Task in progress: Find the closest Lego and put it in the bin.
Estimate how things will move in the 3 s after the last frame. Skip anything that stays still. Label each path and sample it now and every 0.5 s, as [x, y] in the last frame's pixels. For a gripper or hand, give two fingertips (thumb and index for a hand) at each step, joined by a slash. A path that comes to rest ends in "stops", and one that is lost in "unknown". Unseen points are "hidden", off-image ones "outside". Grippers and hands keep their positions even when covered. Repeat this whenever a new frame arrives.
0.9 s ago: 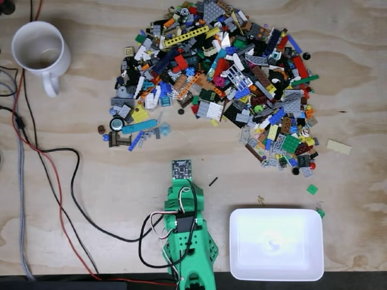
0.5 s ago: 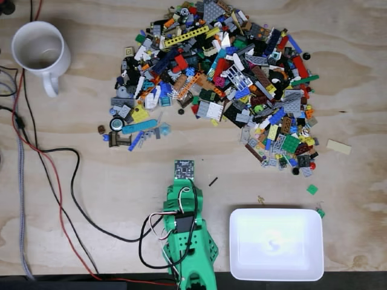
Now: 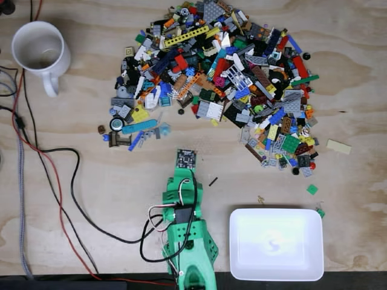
human hand: outside [34, 286]/[19, 266] [42, 278]/[28, 253] [50, 269]/[37, 240] outside outside outside
gripper: [188, 180]/[188, 180] [189, 129]/[184, 125] [197, 99]/[191, 94] [198, 94]/[197, 93] [200, 96]/[199, 95] [263, 155]/[261, 153] [280, 245]/[279, 238]

